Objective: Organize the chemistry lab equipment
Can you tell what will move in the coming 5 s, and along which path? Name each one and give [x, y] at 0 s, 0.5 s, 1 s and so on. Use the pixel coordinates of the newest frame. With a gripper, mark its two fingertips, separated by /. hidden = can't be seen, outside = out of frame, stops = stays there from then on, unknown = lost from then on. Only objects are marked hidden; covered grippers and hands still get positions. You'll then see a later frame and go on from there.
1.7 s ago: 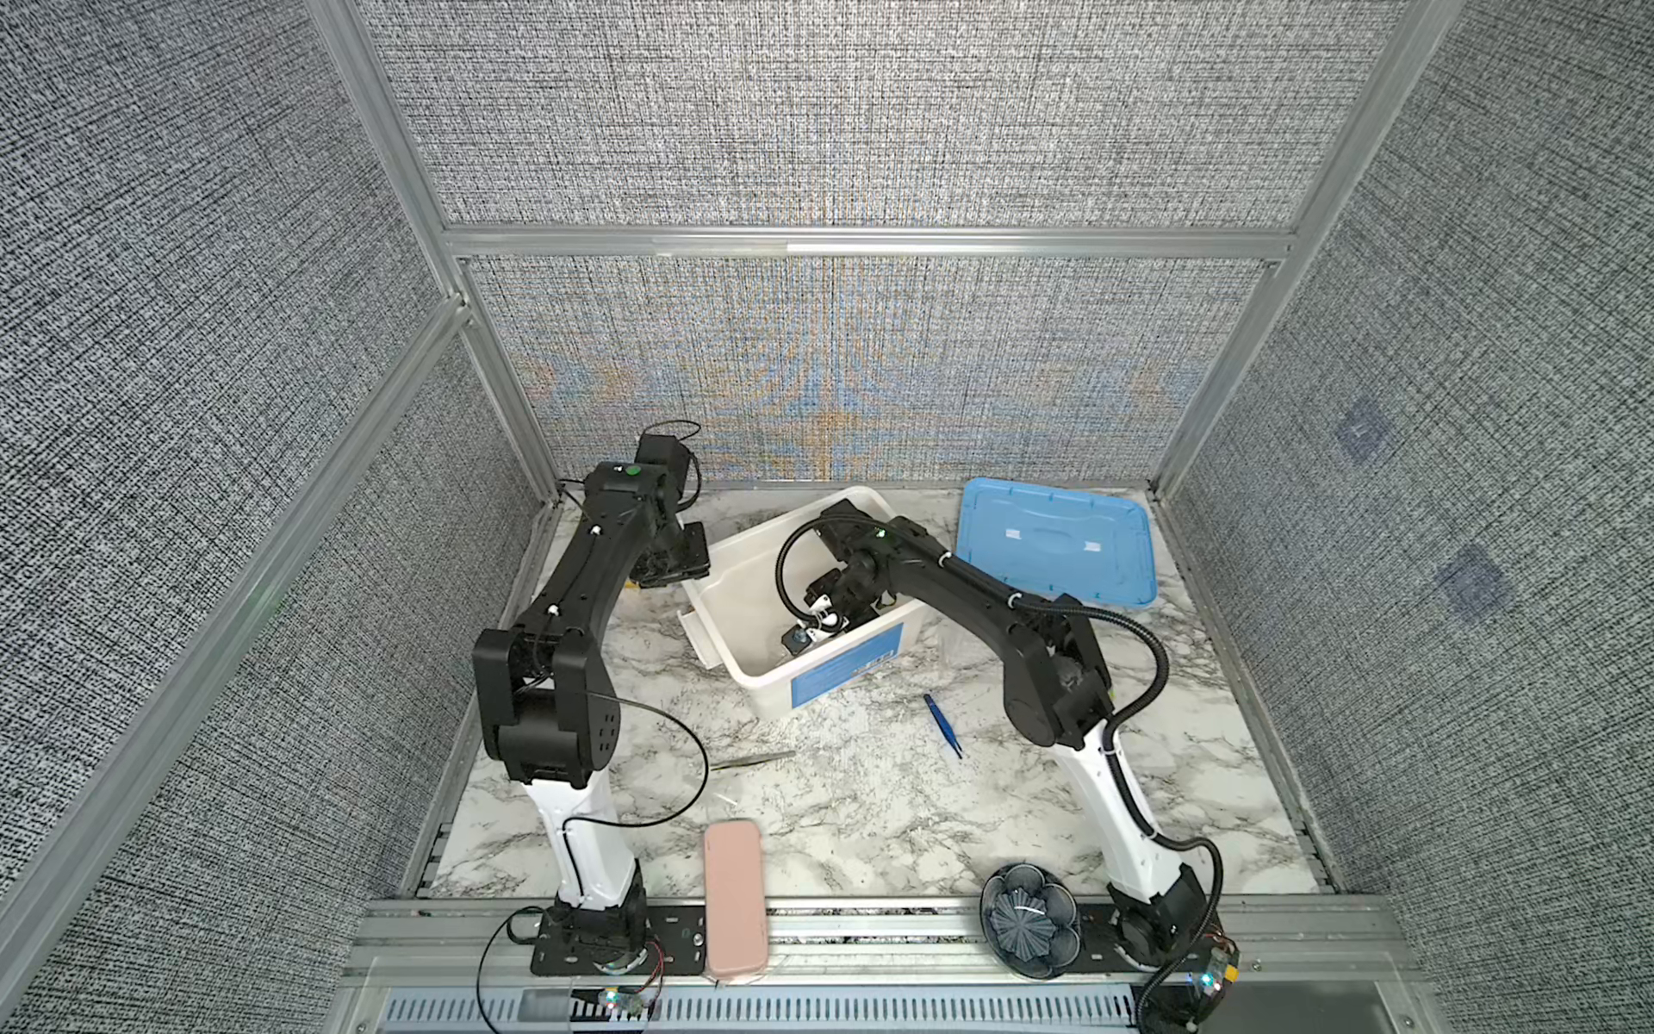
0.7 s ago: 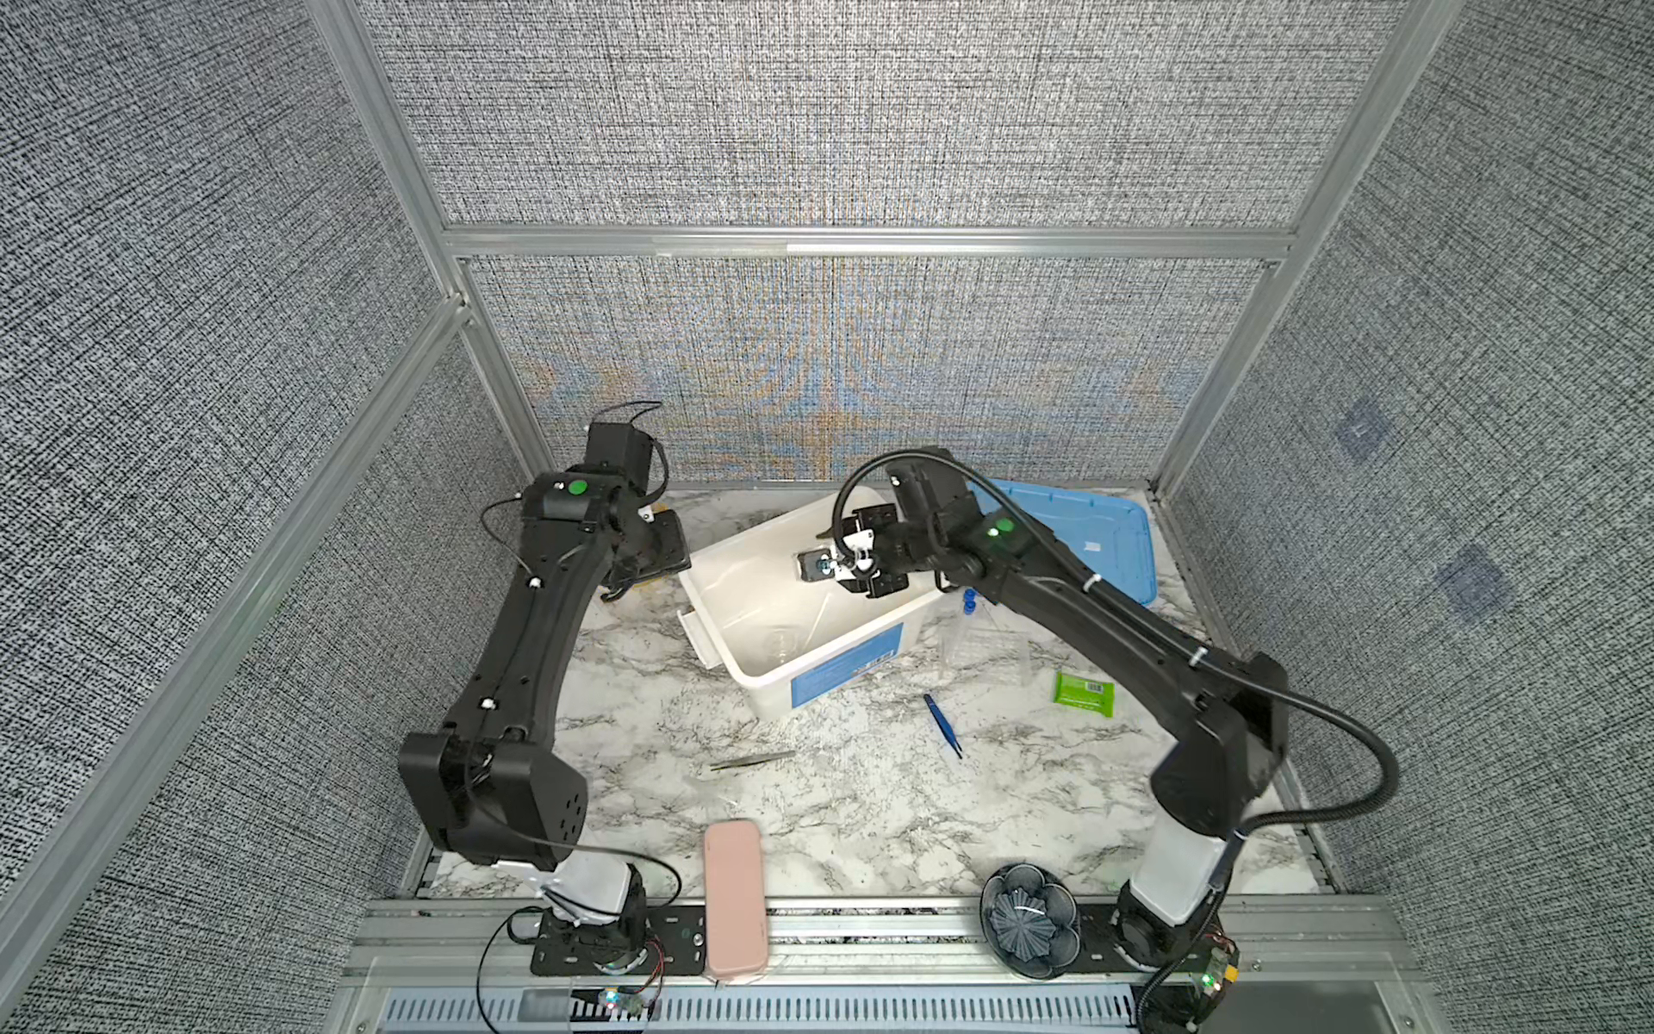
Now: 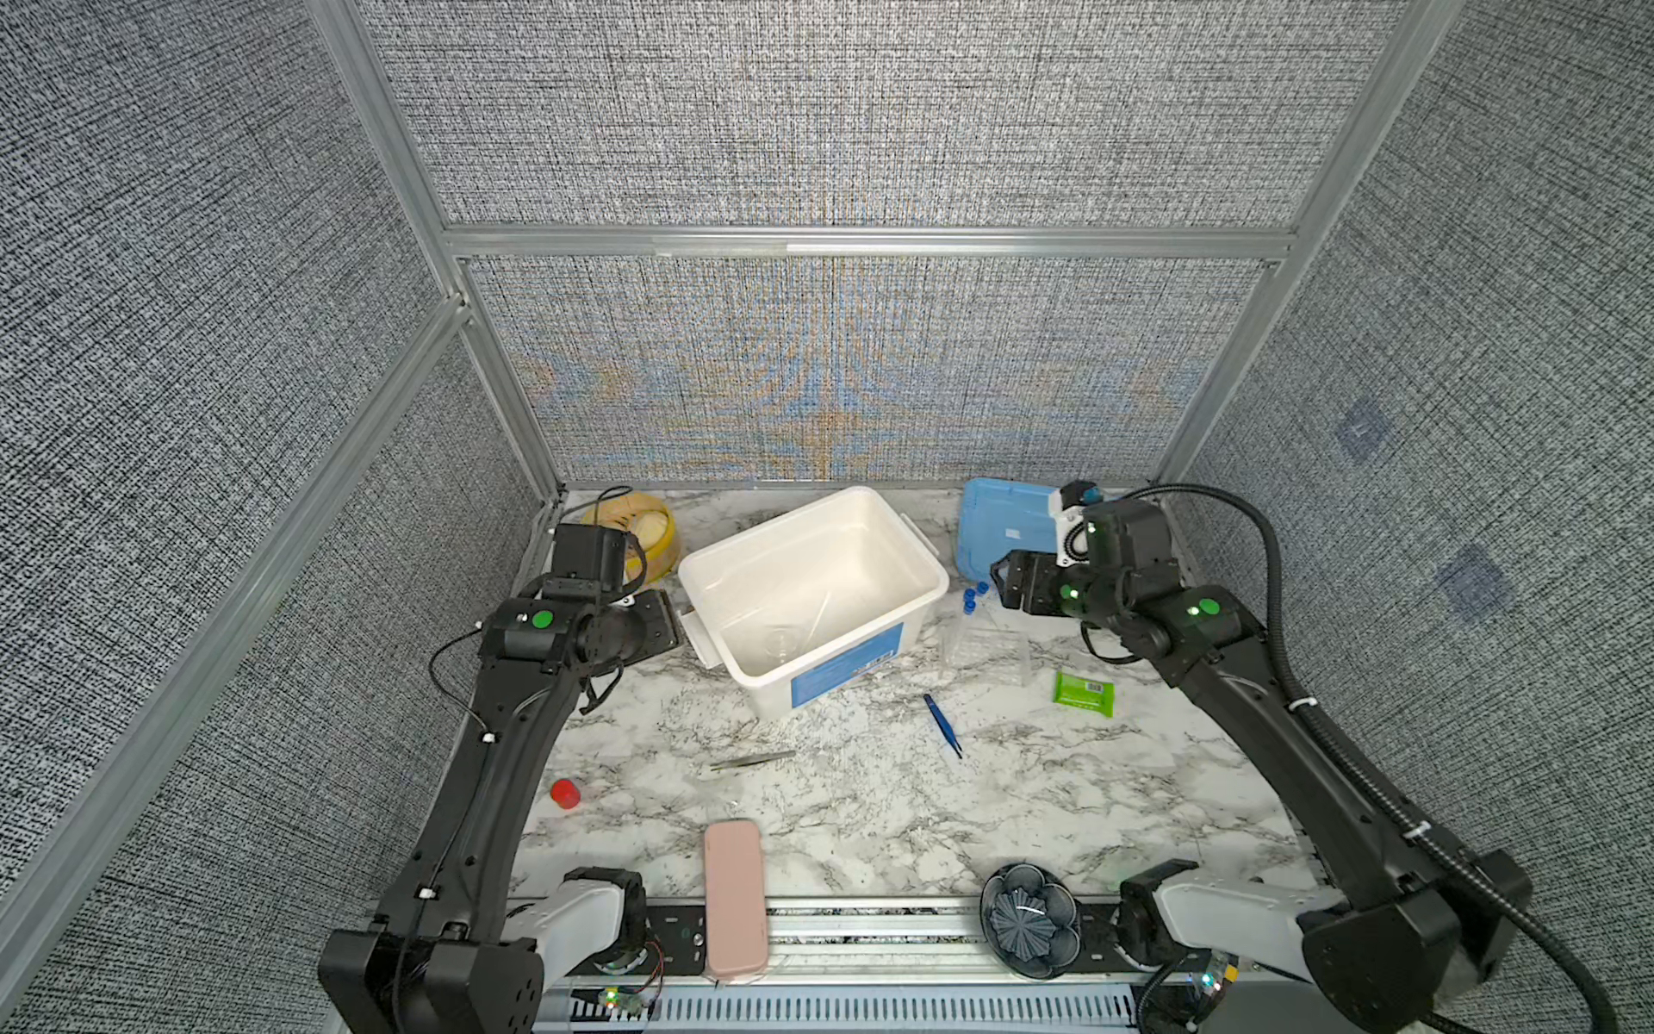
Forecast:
robot's left gripper: [629, 641]/[674, 624] [634, 662]/[679, 642] [626, 666]/[673, 646] [625, 667]/[672, 647] [618, 669]/[666, 648] [612, 705]/[664, 683] [622, 737]/[674, 713] stops
robot's right gripper: [992, 569]/[1046, 573] [974, 583]/[1005, 600] [970, 581]/[988, 592] [963, 573]/[977, 582] [965, 565]/[983, 575] [969, 603]/[995, 602] [968, 750]/[994, 740] [936, 754]/[956, 745] [942, 752]/[952, 747] [937, 751]/[967, 736] [941, 745]/[945, 744]

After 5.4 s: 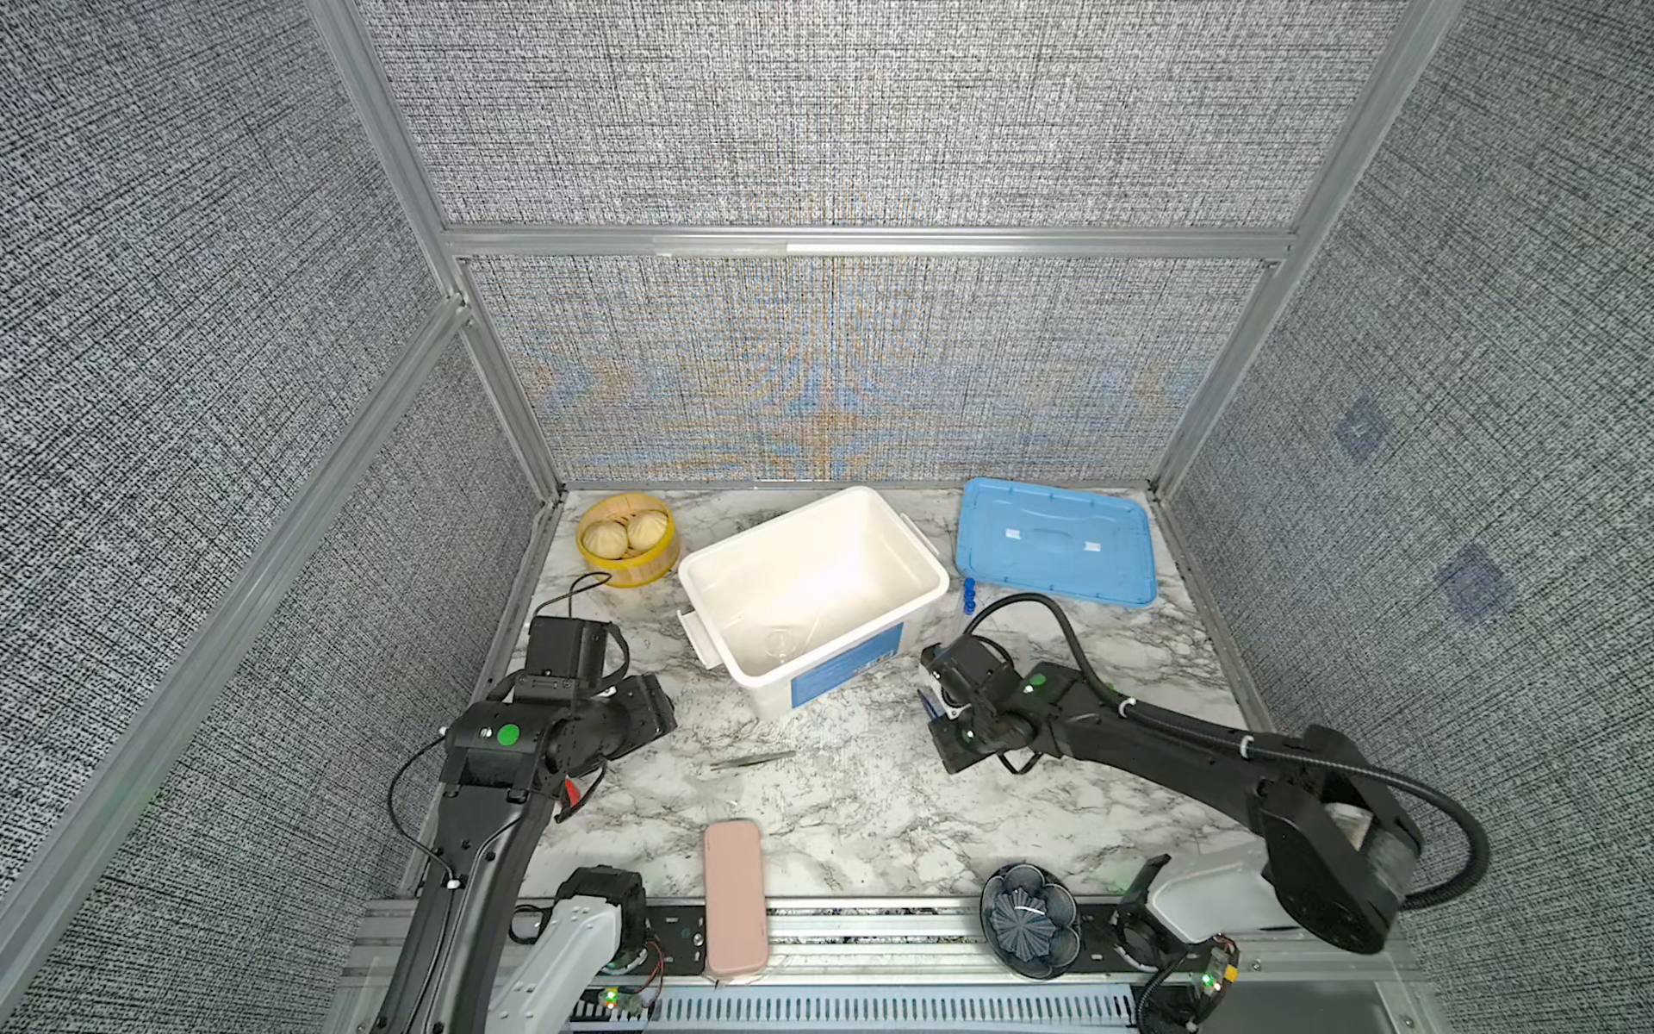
blue plastic tweezers: [938, 719] [905, 602] [861, 538] hidden hidden [879, 610] stops
robot's left gripper: [617, 733]/[670, 706] [619, 727]/[671, 700] [635, 724]/[685, 696] [618, 722]/[673, 695] [613, 722]/[668, 693] [613, 725]/[668, 696] [616, 724]/[669, 693] [609, 709]/[660, 673] [598, 708]/[647, 662] [590, 709]/[641, 661] [577, 728]/[631, 681]
robot's right gripper: [947, 742]/[947, 742] [925, 639]/[925, 638] [872, 558]/[873, 557] [872, 584]/[873, 583] [872, 587]/[874, 586] [868, 560]/[889, 548] [916, 556]/[941, 540] [981, 670]/[1009, 640] [894, 789]/[901, 751] [842, 797]/[848, 757] [815, 788]/[823, 752]

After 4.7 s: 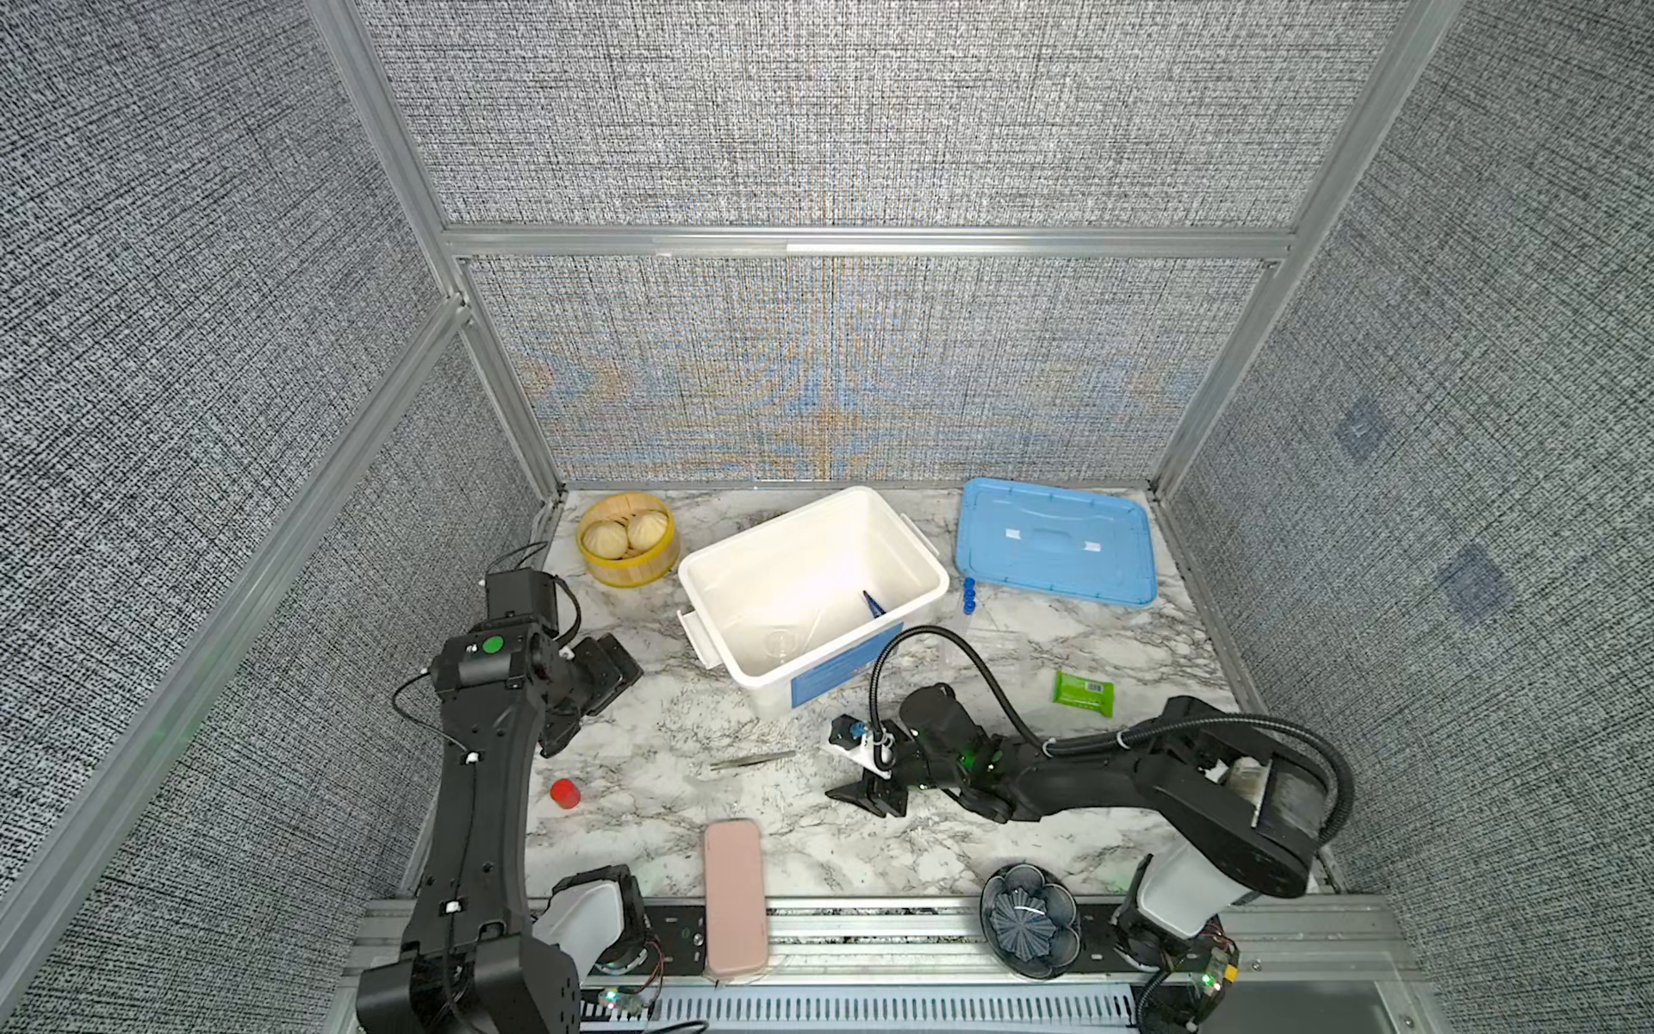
metal tweezers: [755, 760] [755, 760] [755, 760] [755, 760] [755, 760] [757, 769] [774, 770] [795, 770] [819, 766] [831, 701] [839, 592]
robot's right gripper: [827, 793]/[834, 754] [801, 786]/[807, 751] [778, 787]/[783, 760] [767, 784]/[770, 755] [749, 784]/[751, 754] [770, 789]/[771, 771] [754, 794]/[760, 765] [759, 766]/[761, 762] [824, 771]/[824, 770] [836, 710]/[837, 709] [839, 582]/[840, 581]

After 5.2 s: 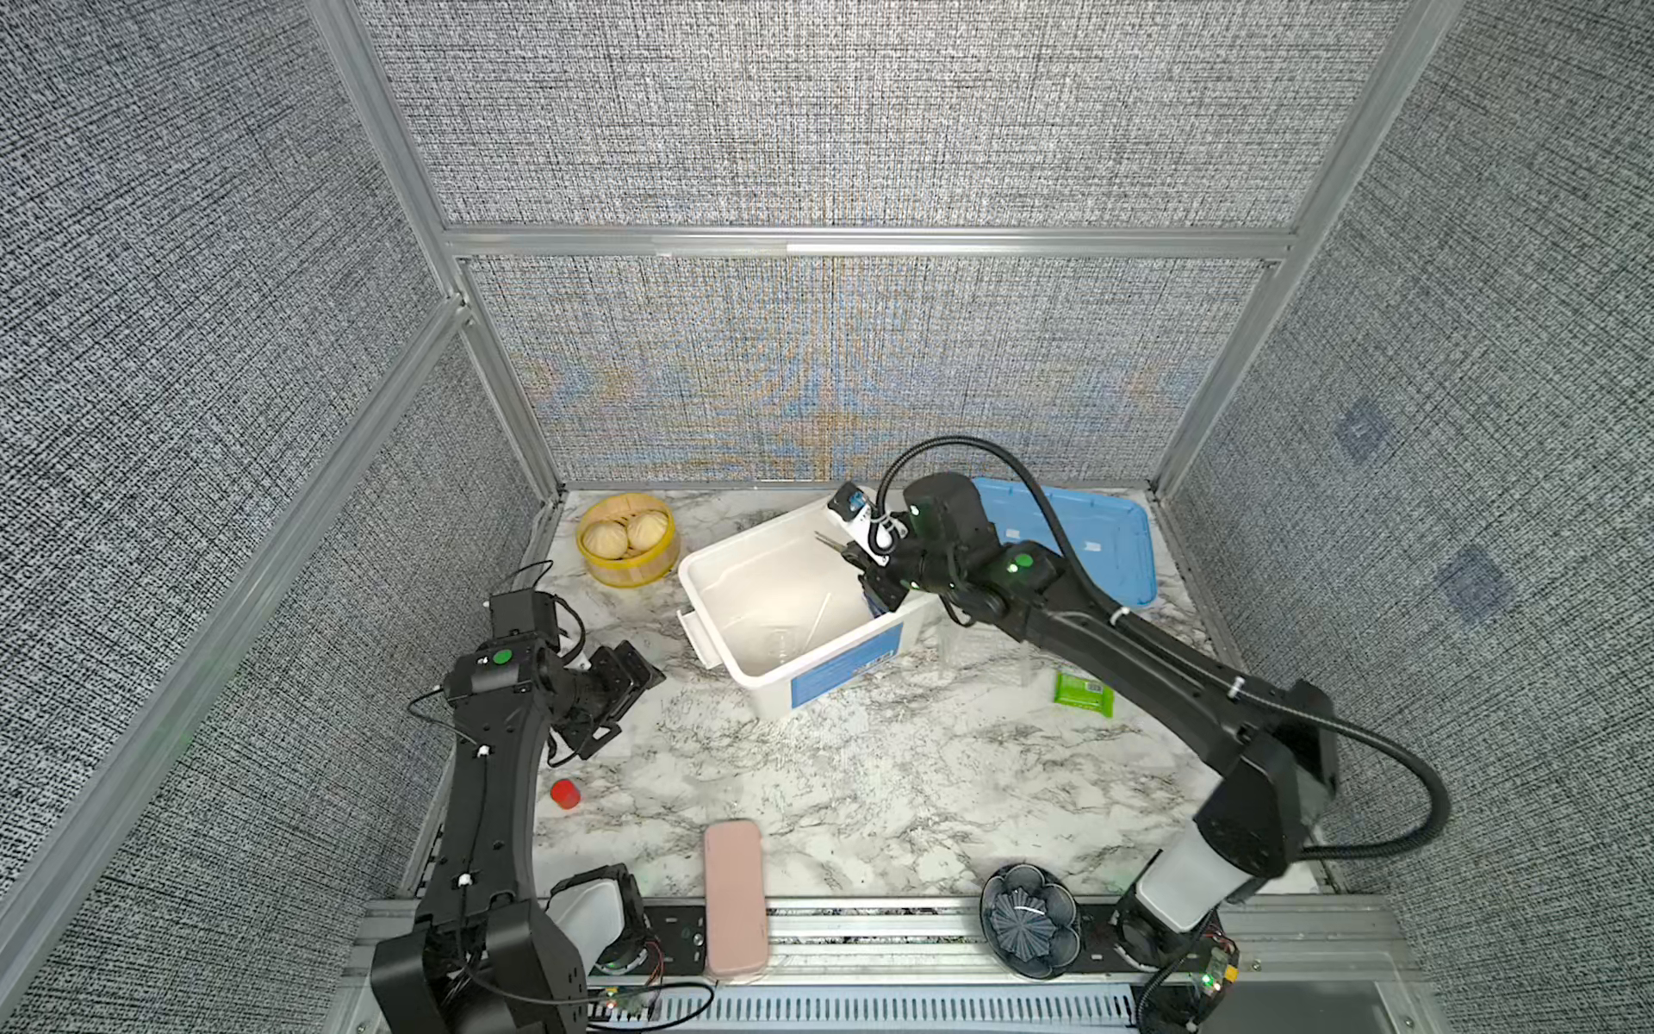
metal tweezers: [843, 553] hidden hidden hidden hidden [876, 597] [876, 597] [876, 597] [876, 597] [876, 597] hidden
robot's left gripper: [620, 726]/[662, 677] [636, 732]/[674, 683] [644, 746]/[681, 696] [646, 785]/[681, 729] [639, 808]/[669, 755] [629, 799]/[660, 746] [603, 791]/[644, 730] [589, 778]/[632, 718] [539, 758]/[587, 696] [543, 764]/[593, 706] [596, 745]/[642, 695]
robot's right gripper: [846, 554]/[846, 553] [859, 554]/[860, 553] [865, 569]/[866, 568] [860, 557]/[875, 547] [818, 576]/[835, 556] [782, 748]/[777, 713] [726, 799]/[714, 769] [711, 783]/[711, 783] [700, 753]/[700, 752] [748, 656]/[748, 655] [851, 552]/[852, 552]

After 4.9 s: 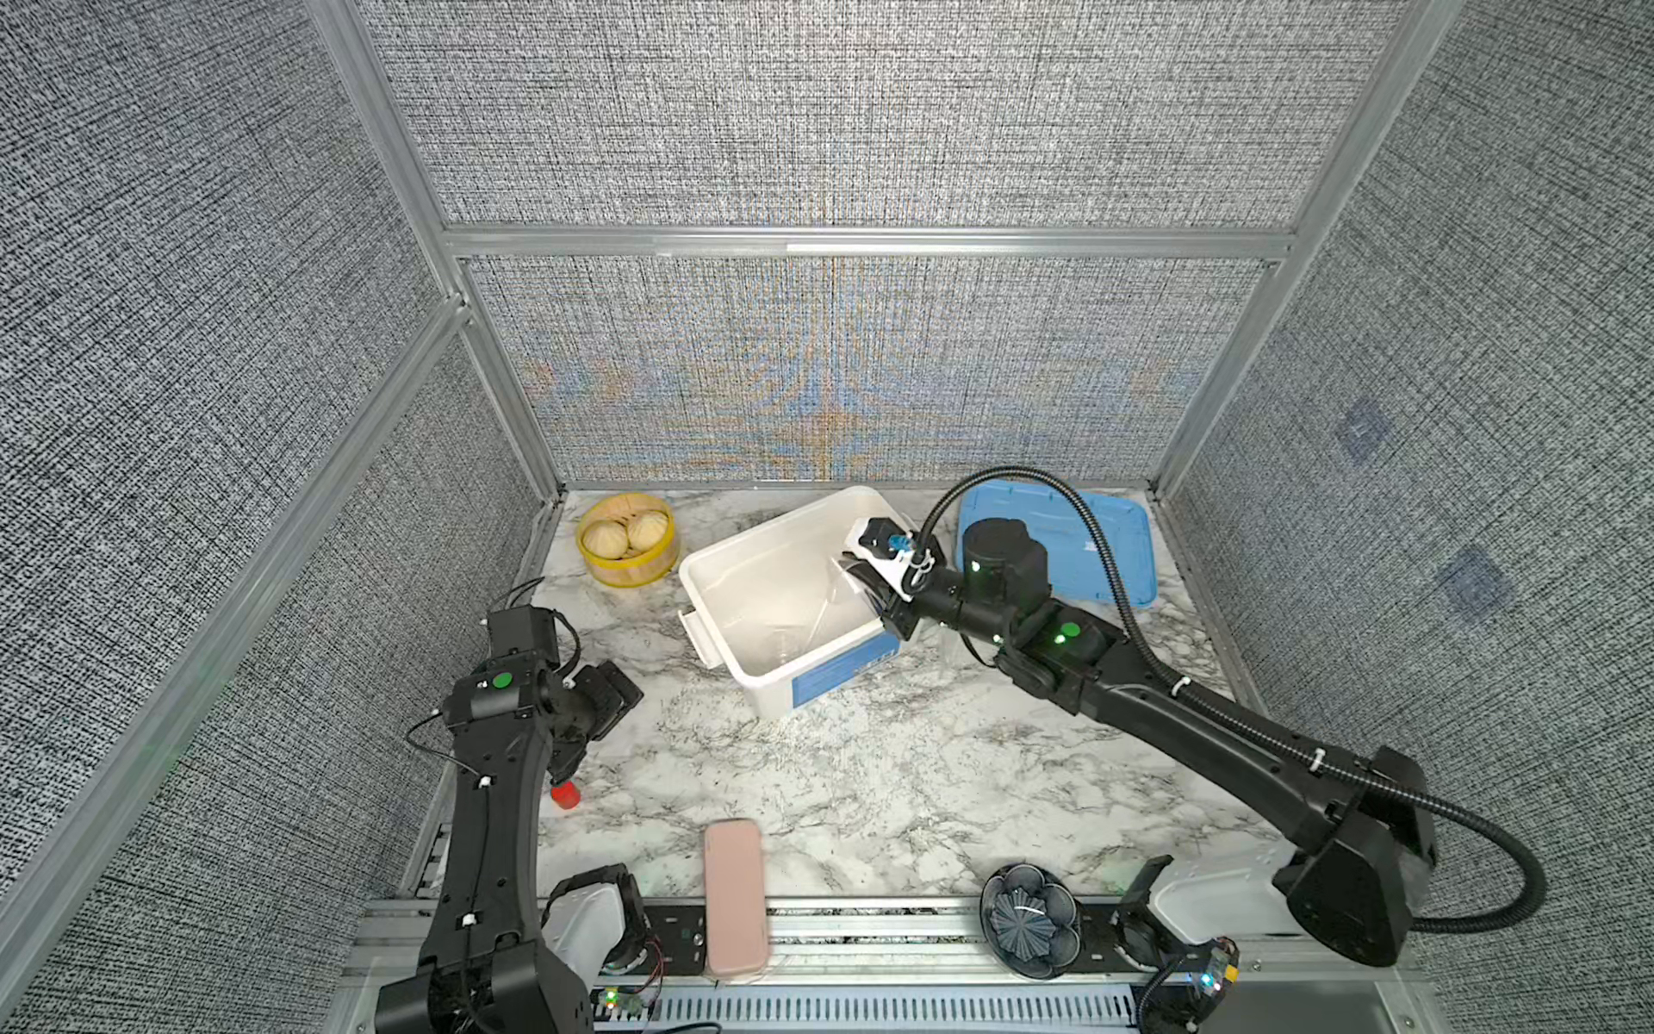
robot's left gripper: [585, 748]/[633, 698] [625, 738]/[667, 690] [635, 733]/[674, 688] [638, 733]/[677, 689] [637, 734]/[676, 690] [635, 735]/[675, 691] [638, 732]/[677, 688] [638, 728]/[677, 685] stops
robot's right gripper: [841, 562]/[841, 561] [873, 549]/[873, 549] [838, 556]/[839, 556] [842, 557]/[842, 556] [830, 548]/[844, 542] [845, 504]/[865, 496] [1002, 493]/[1028, 491] [1097, 544]/[1118, 551] [1148, 578]/[1163, 585] [1147, 605]/[1157, 610] [1151, 609]/[1151, 609]

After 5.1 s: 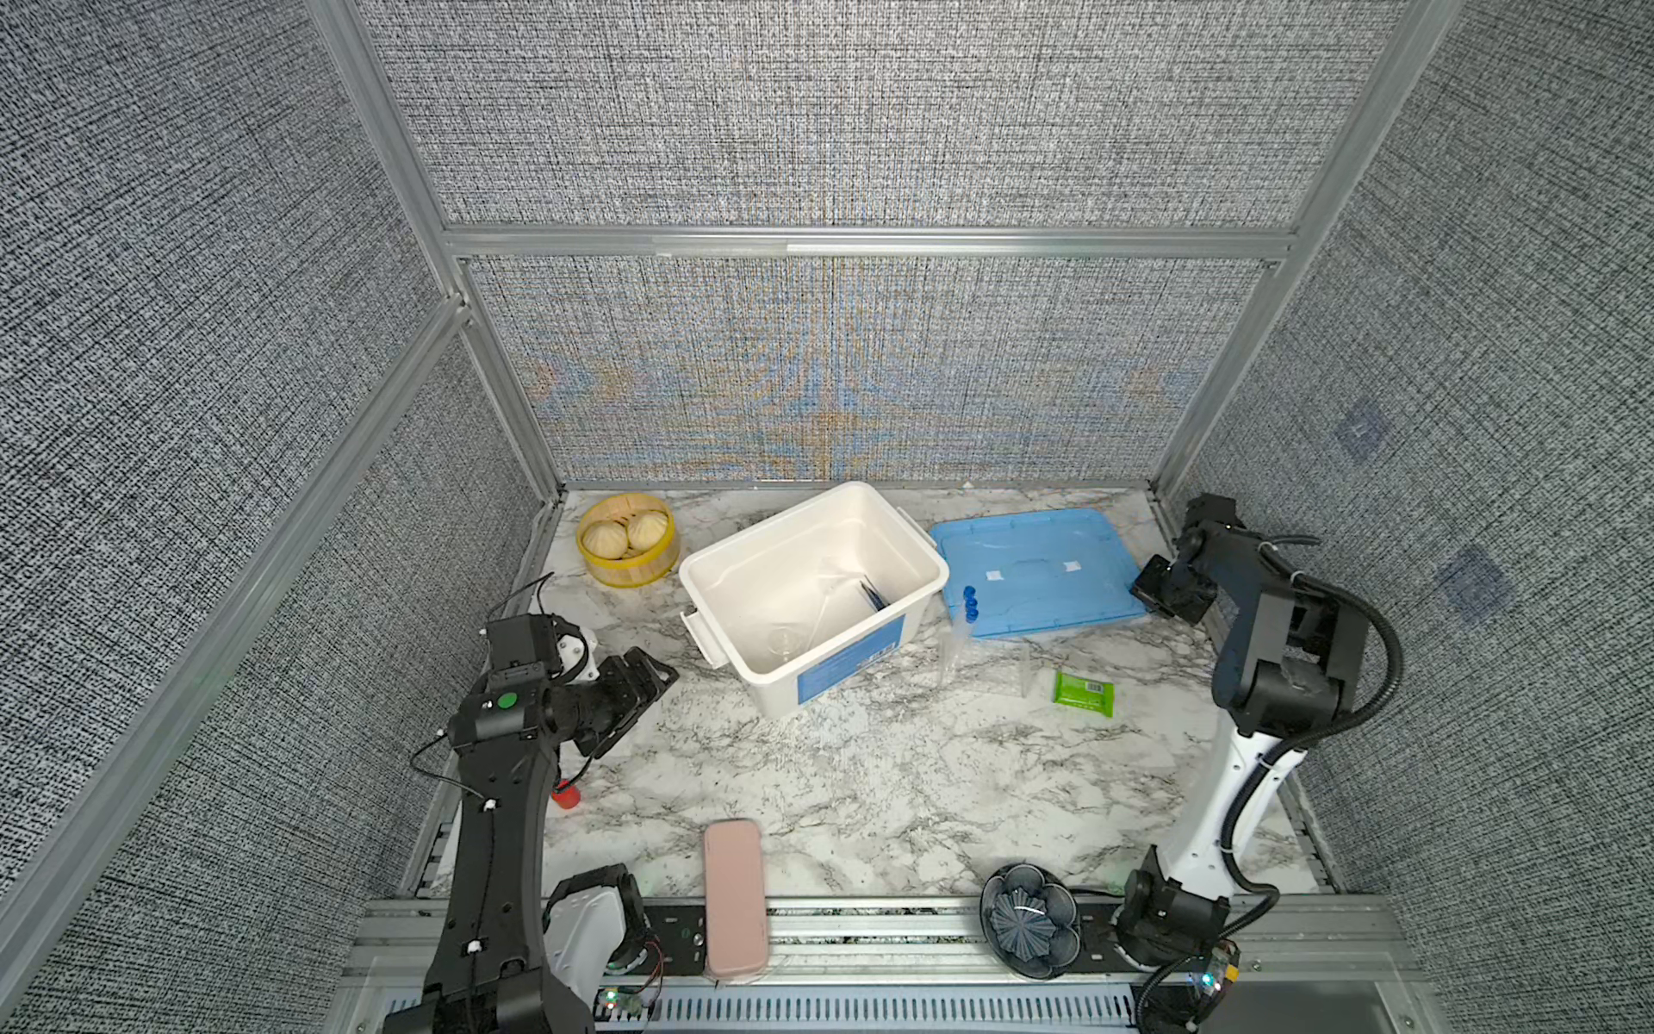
blue plastic lid: [1039, 571] [1039, 571] [1039, 571] [1049, 558] [1060, 545] [1065, 558] [1069, 554] [1070, 553] [1078, 541] [1089, 525] [1099, 510]
robot's left gripper: [636, 716]/[675, 675] [636, 718]/[675, 677] [638, 723]/[676, 680] [637, 721]/[676, 679] [636, 722]/[676, 680] [634, 719]/[674, 678] [631, 713]/[672, 672] [638, 662]/[683, 635] [777, 614]/[830, 611] [976, 601]/[1037, 615] [992, 585]/[1055, 596]
robot's right gripper: [1151, 608]/[1151, 608] [1145, 594]/[1152, 601] [1143, 593]/[1159, 601] [1146, 598]/[1147, 598] [1144, 603]/[1144, 604] [1139, 630]/[1140, 630] [1125, 635]/[1125, 636] stops

